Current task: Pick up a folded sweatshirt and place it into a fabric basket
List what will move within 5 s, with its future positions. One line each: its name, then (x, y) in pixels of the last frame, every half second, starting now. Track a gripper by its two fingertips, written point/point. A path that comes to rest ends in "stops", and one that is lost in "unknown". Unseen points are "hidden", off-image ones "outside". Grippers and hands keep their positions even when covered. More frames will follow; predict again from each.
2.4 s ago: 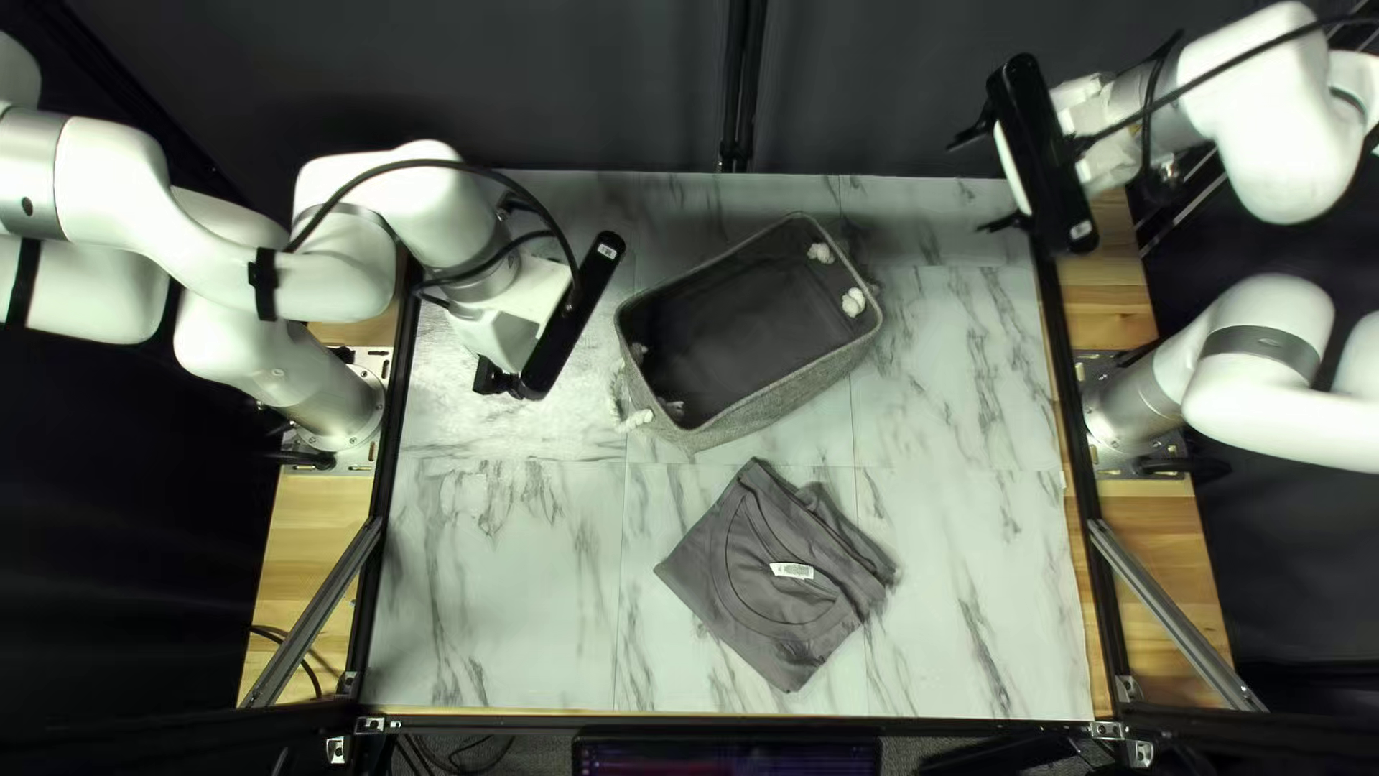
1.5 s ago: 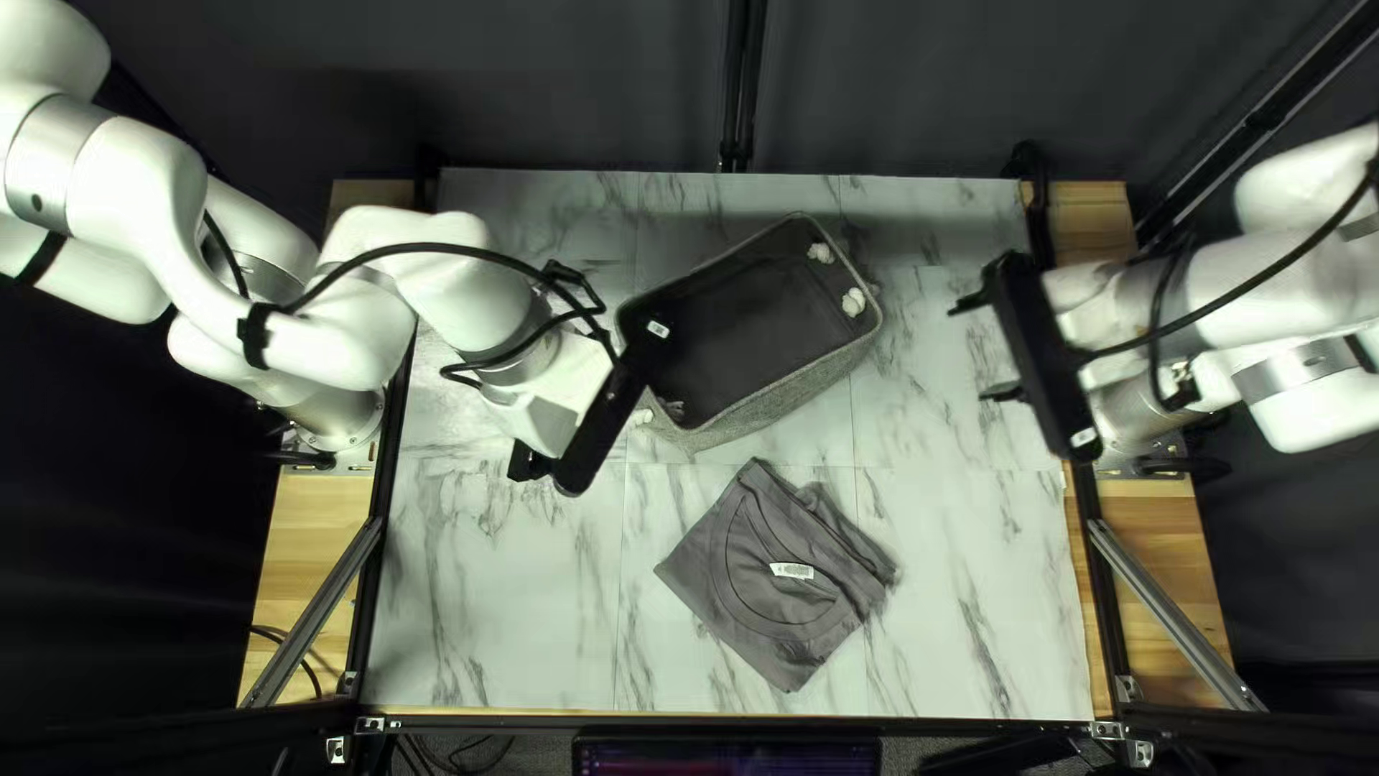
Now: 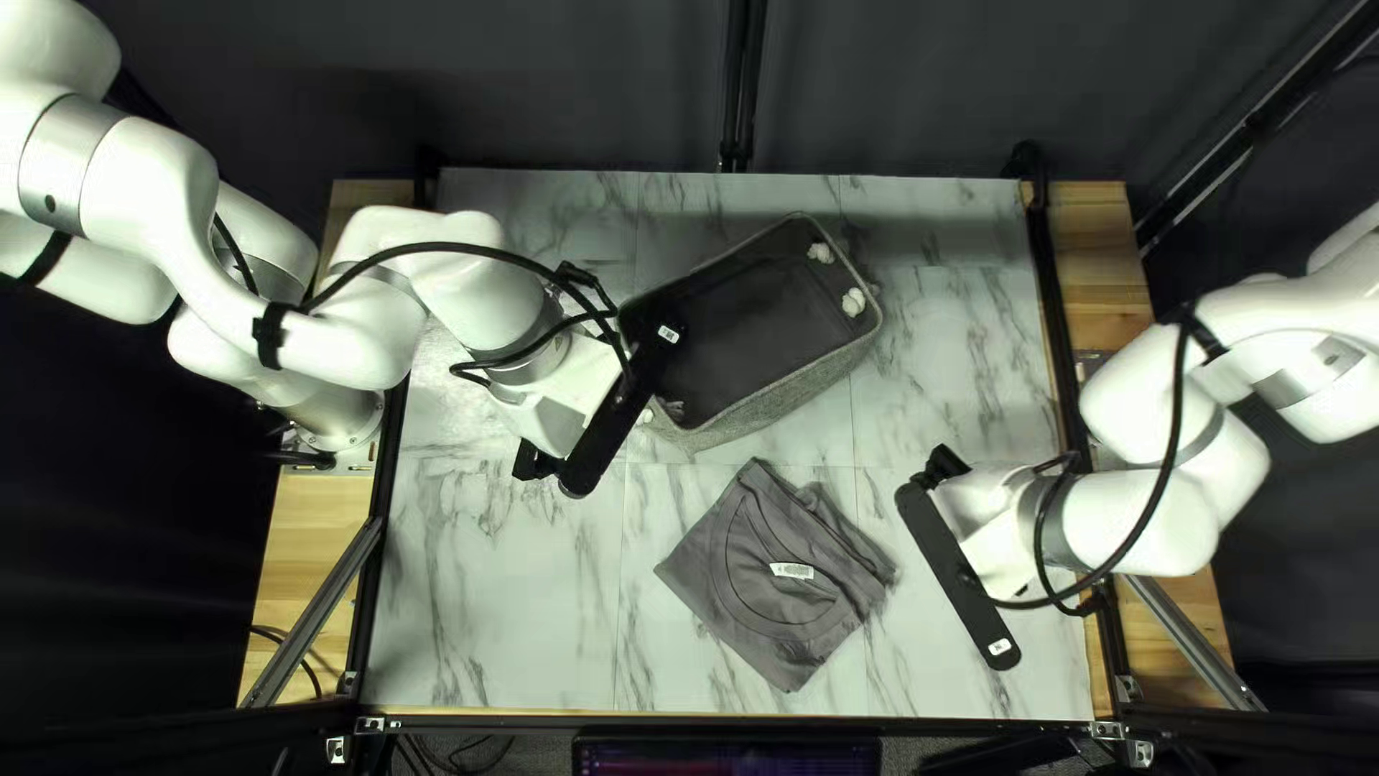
robot's left gripper: (613, 401)/(568, 472) (613, 401)/(568, 472) (613, 401)/(568, 472) (613, 401)/(568, 472) (613, 401)/(568, 472) (613, 401)/(568, 472) (613, 401)/(568, 472) (613, 401)/(568, 472) (613, 401)/(568, 472) (695, 415)/(639, 475) (741, 429)/(682, 482)
robot's right gripper: (956, 554)/(916, 484) (928, 558)/(881, 503) (917, 585)/(867, 539) (914, 585)/(865, 543) (910, 593)/(860, 554) (894, 599)/(843, 565) (858, 577)/(857, 576) (858, 574)/(854, 571) (863, 579)/(863, 579) stops

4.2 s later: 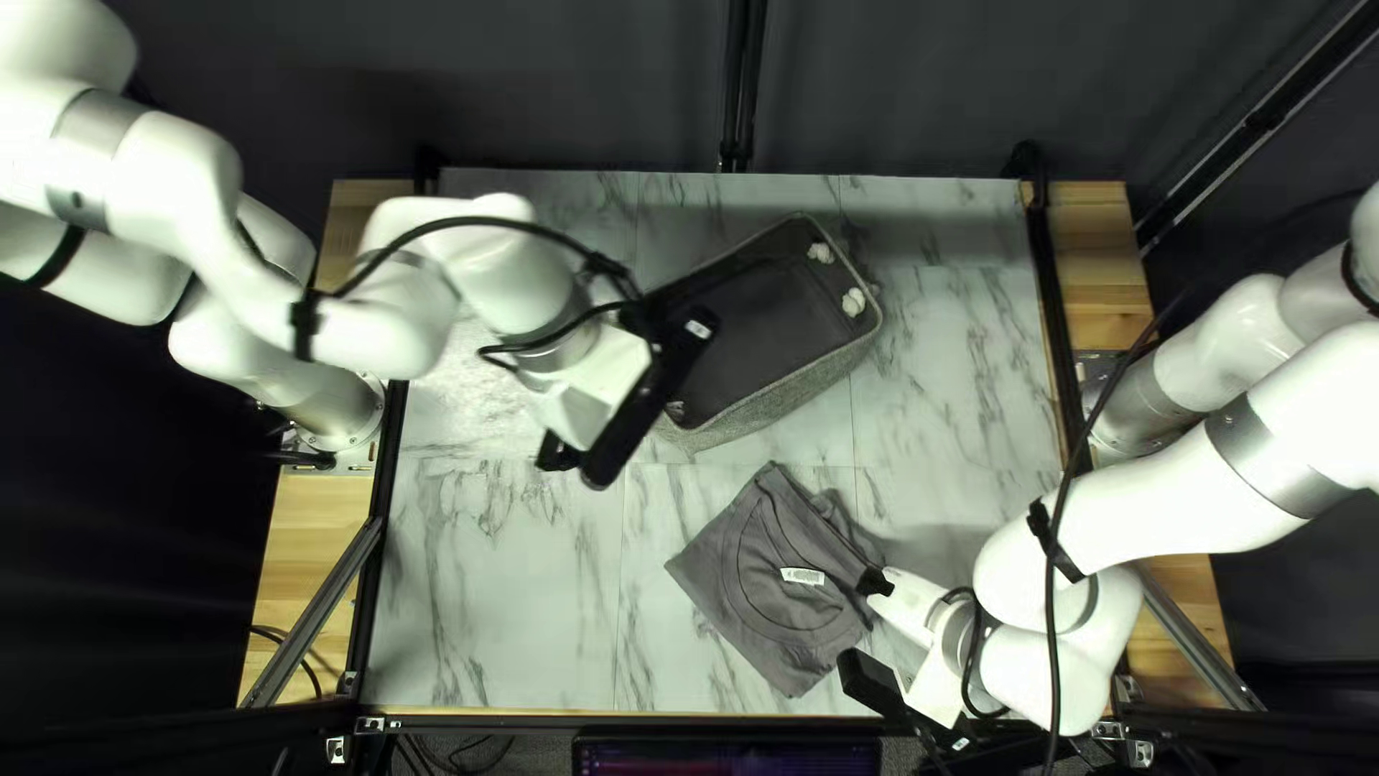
robot's left gripper: (635, 398)/(587, 467) (739, 429)/(681, 482) (743, 427)/(688, 483) (787, 465)/(733, 517) (795, 482)/(740, 524) (801, 487)/(746, 529) (792, 477)/(743, 523) (791, 464)/(744, 514) (789, 466)/(746, 515) (787, 468)/(744, 517) (796, 475)/(754, 521)

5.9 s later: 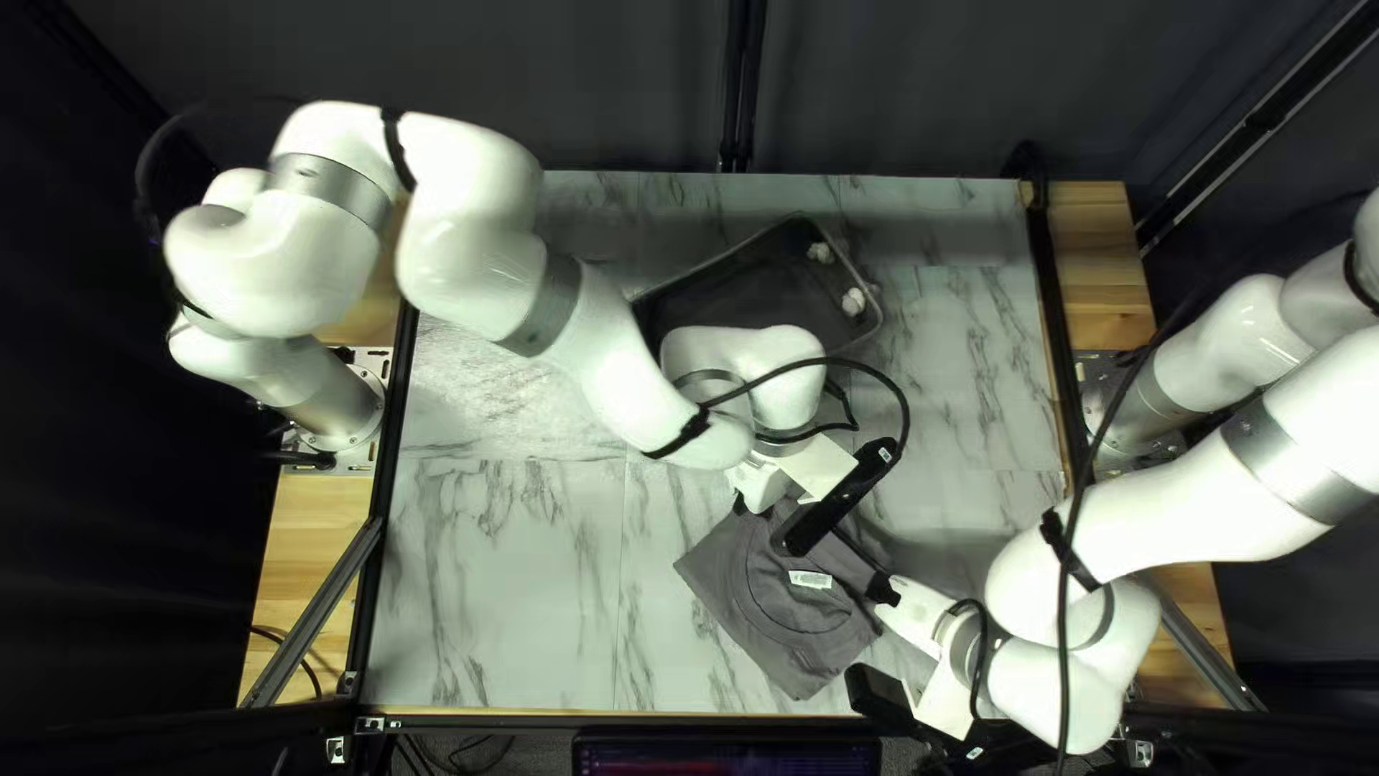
folded gray sweatshirt: (789, 580) (801, 552) (797, 502) (773, 419) (748, 341) (735, 280) (733, 294) (734, 313) (732, 322) stops
robot's left gripper: (764, 505)/(764, 505) (746, 497)/(746, 497) (729, 457)/(729, 457) (690, 396)/(690, 396) (669, 327)/(669, 327) (656, 284)/(656, 284) (660, 313)/(660, 313) (673, 347)/(673, 347) (672, 352)/(672, 352) (688, 314)/(641, 361) (679, 291)/(628, 342)
robot's right gripper: (877, 587)/(877, 587) (883, 542)/(883, 542) (865, 481)/(865, 481) (840, 397)/(840, 397) (818, 281)/(818, 281) (811, 212)/(811, 212) (793, 218)/(793, 218) (798, 253)/(798, 253) (790, 267)/(790, 267) (817, 282)/(767, 245) (833, 259)/(783, 219)

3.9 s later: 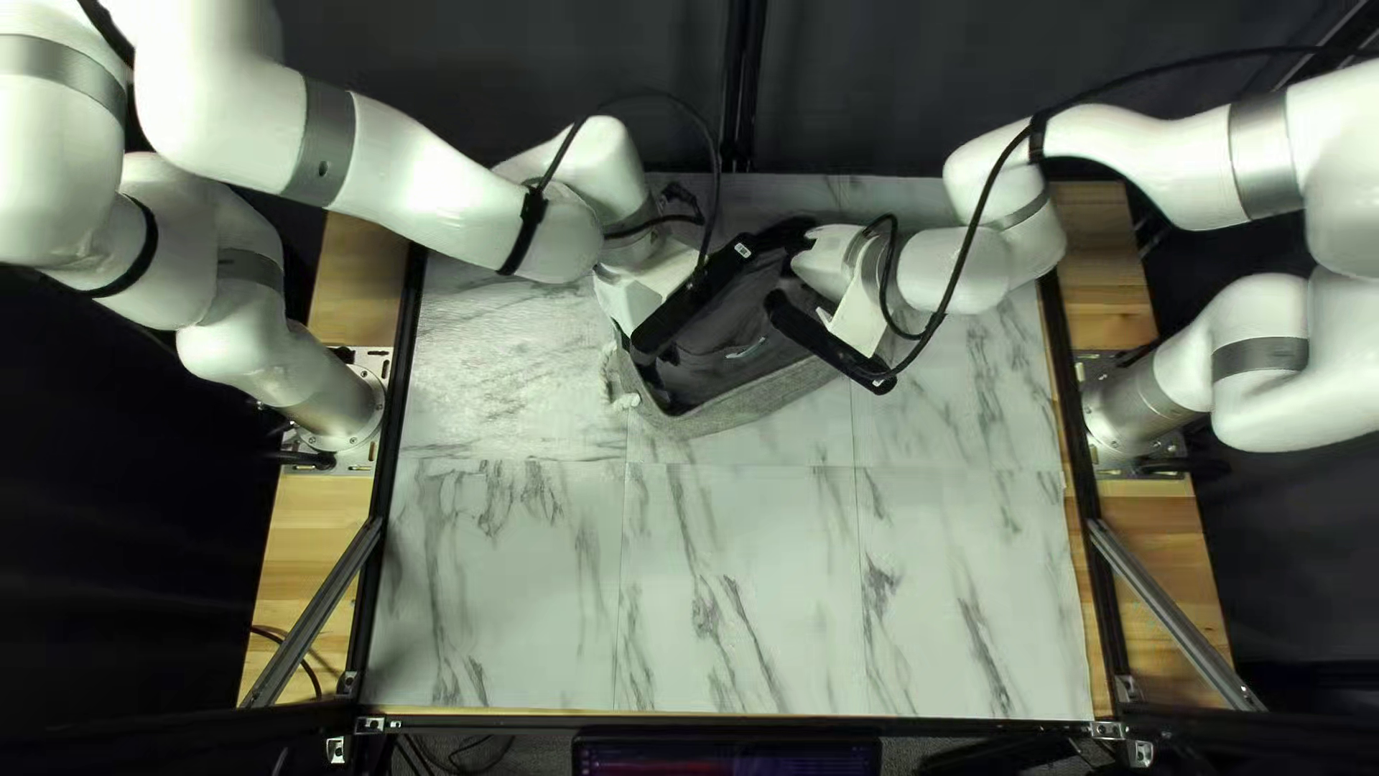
robot's left gripper: (673, 351)/(673, 351) (688, 319)/(641, 366) (684, 297)/(635, 346) (661, 298)/(606, 350) (637, 333)/(571, 373) (618, 341)/(543, 374) (633, 334)/(557, 361) (661, 309)/(584, 326) (709, 315)/(634, 325) (732, 329)/(663, 346) (727, 340)/(662, 359)
robot's right gripper: (792, 269)/(792, 269) (815, 282)/(765, 246) (827, 265)/(778, 226) (861, 252)/(813, 209) (898, 290)/(853, 242) (899, 288)/(855, 240) (919, 264)/(878, 208) (981, 239)/(951, 165) (1012, 211)/(991, 123) stops

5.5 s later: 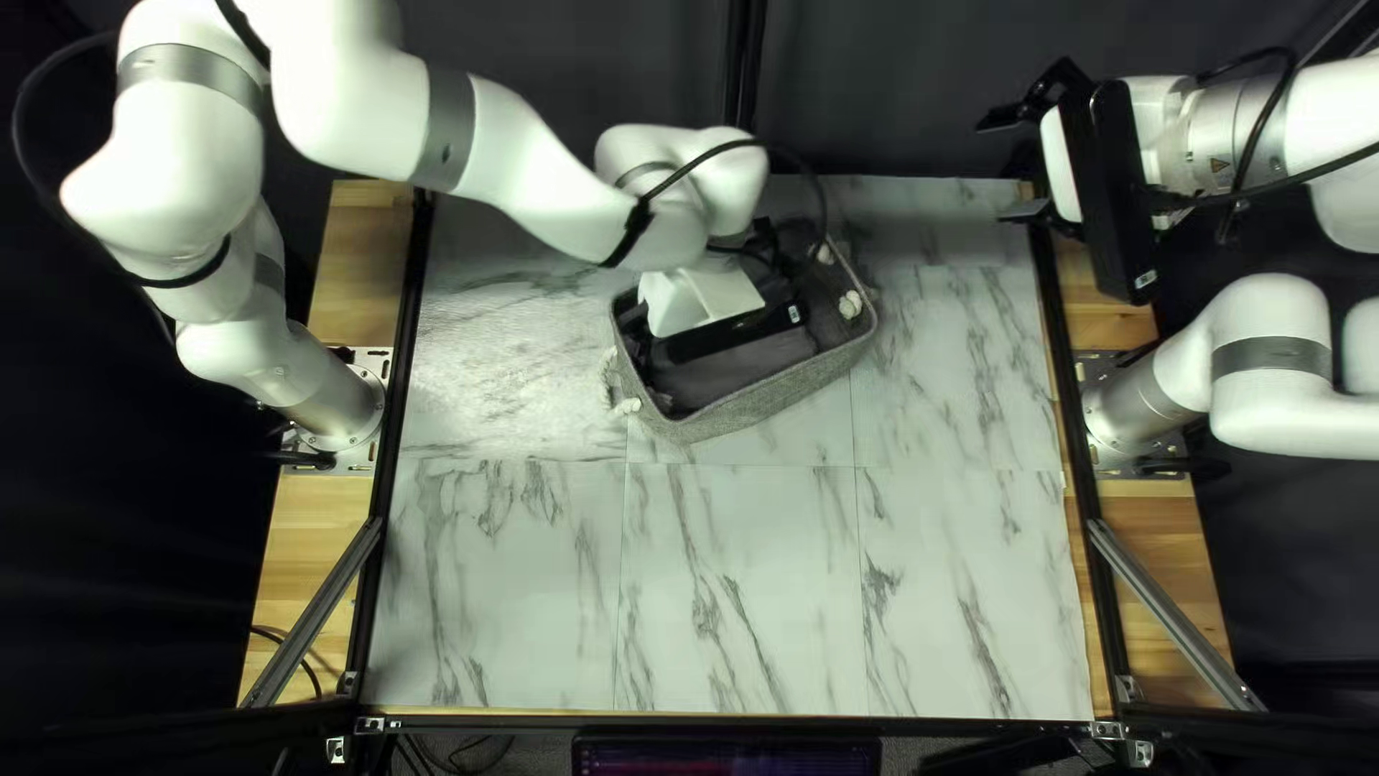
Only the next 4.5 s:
robot's left gripper: (702, 334)/(640, 353) (691, 324)/(636, 347) (698, 334)/(635, 352) (713, 358)/(651, 372) (704, 351)/(647, 368) (662, 326)/(609, 355) (652, 317)/(601, 350) (607, 302)/(543, 340) (535, 261)/(488, 322) (498, 226)/(473, 302)

